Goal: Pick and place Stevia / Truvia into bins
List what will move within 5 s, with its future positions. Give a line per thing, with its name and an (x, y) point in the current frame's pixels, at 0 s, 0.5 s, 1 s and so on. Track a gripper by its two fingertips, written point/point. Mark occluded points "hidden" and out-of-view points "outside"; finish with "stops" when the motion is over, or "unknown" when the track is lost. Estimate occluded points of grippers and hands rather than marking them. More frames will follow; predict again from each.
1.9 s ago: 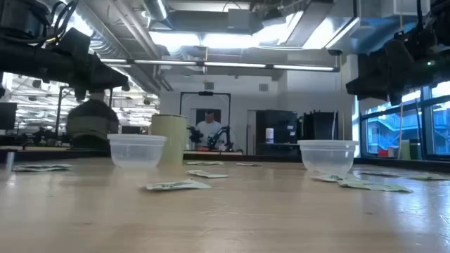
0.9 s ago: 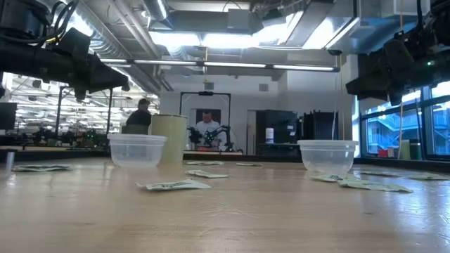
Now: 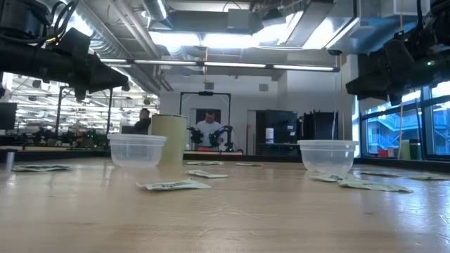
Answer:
green sweetener packet: (378, 174) (378, 174) (378, 174) (378, 174) (378, 174) (378, 174) (378, 174) (378, 174) (378, 174) (378, 173) (385, 161)
robot's right gripper: (346, 88)/(347, 92) (346, 88)/(347, 92) (346, 88)/(347, 92) (345, 84)/(347, 90) (352, 92)/(352, 99) (363, 95)/(363, 101) (386, 137)/(381, 139) (373, 155)/(369, 155) (375, 171)/(370, 169) (377, 176)/(374, 175) (385, 167)/(384, 167)

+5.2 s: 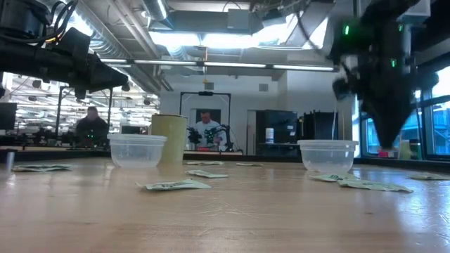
green sweetener packet: (389, 153) (326, 111) (326, 143) (326, 154) (327, 165) stops
green sweetener packet: (430, 177) (430, 177) (430, 177) (430, 177) (430, 177) (430, 177) (432, 176) (432, 176) (375, 125) (335, 133) (327, 146)
robot's right gripper: (387, 148)/(386, 148) (324, 112)/(323, 112) (324, 143)/(324, 143) (325, 143)/(325, 142) (390, 123)/(394, 123) (421, 158)/(429, 157) (439, 180)/(446, 179) (435, 173)/(435, 173) (376, 118)/(376, 118) (331, 124)/(331, 124) (332, 142)/(332, 142)

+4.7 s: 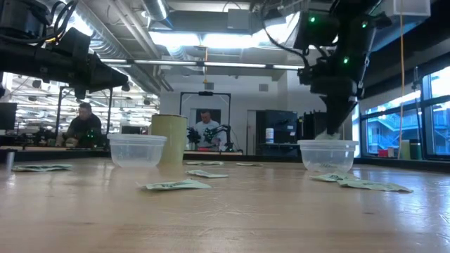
green sweetener packet: (328, 138) (326, 152) (326, 164) stops
robot's left gripper: (127, 83)/(128, 80) (127, 83)/(128, 80) (127, 83)/(128, 80) (127, 83)/(128, 80) (127, 83)/(128, 80) (127, 83)/(128, 81) (127, 83)/(128, 81) (128, 65)/(127, 60) (132, 38)/(124, 29) (102, 80)/(91, 72) (68, 123)/(65, 121)
robot's right gripper: (331, 134)/(331, 134) (331, 142)/(332, 141) (321, 122)/(324, 121) (300, 78)/(304, 80) (295, 69)/(301, 72) (288, 59)/(292, 62) (290, 43)/(288, 50) (299, 39)/(297, 46) (318, 30)/(315, 38) (320, 32)/(318, 41) (321, 35)/(318, 43)

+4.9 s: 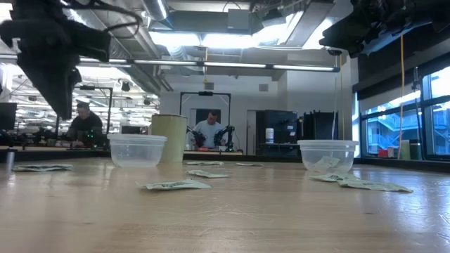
green sweetener packet: (48, 167) (48, 167) (48, 167) (48, 167) (52, 167) (66, 143) (115, 120) (136, 128) (135, 150) (136, 163) (136, 163)
robot's left gripper: (68, 119)/(65, 116) (53, 147)/(50, 149) (58, 156)/(57, 157) (54, 165)/(53, 166) (50, 170)/(50, 170) (63, 147)/(63, 147) (131, 109)/(131, 109) (138, 127)/(138, 127) (136, 134)/(137, 134) (123, 105)/(122, 103) (68, 124)/(68, 123)
robot's right gripper: (321, 35)/(318, 43) (321, 35)/(318, 43) (322, 36)/(319, 44) (322, 38)/(319, 46) (323, 40)/(320, 48) (323, 41)/(320, 49) stops

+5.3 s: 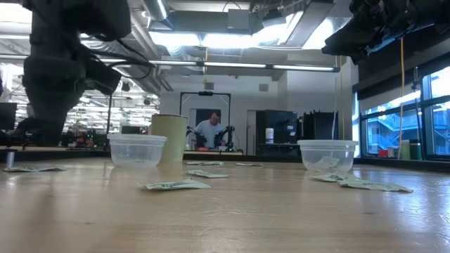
green sweetener packet: (34, 169) (34, 169) (34, 169) (34, 168) (44, 159) (94, 132) (134, 119) (136, 134) (136, 147) (134, 148) (133, 148)
robot's left gripper: (54, 146)/(55, 145) (46, 153)/(46, 153) (34, 170)/(34, 171) (31, 173)/(31, 173) (46, 158)/(46, 158) (104, 116)/(104, 116) (137, 119)/(137, 119) (136, 123)/(136, 123) (137, 123)/(137, 123) (165, 73)/(166, 71) (154, 56)/(154, 53)
robot's right gripper: (324, 44)/(322, 52) (324, 43)/(322, 52) (324, 43)/(322, 52) (324, 43)/(322, 52) (324, 44)/(322, 52) (324, 44)/(322, 52) (324, 44)/(322, 52) (324, 44)/(322, 52) (325, 46)/(323, 54) (319, 35)/(314, 43) (322, 73)/(313, 80)

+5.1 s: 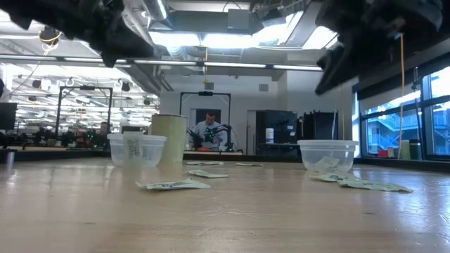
green sweetener packet: (335, 178) (335, 178) (334, 176) (326, 174) (326, 155) (325, 136) (328, 138) (330, 148) (331, 159) stops
robot's left gripper: (153, 54)/(152, 51) (145, 46)/(145, 43) (145, 48)/(144, 44) (145, 48)/(144, 45) (143, 55)/(142, 52) stops
robot's right gripper: (326, 89)/(317, 94) (338, 159)/(333, 158) (342, 179)/(339, 177) (336, 172)/(336, 172) (324, 85)/(324, 85) (337, 116)/(337, 116) (337, 135)/(337, 134) (337, 137)/(336, 136) (314, 102)/(311, 107) (381, 113)/(371, 117) (409, 179)/(397, 177)

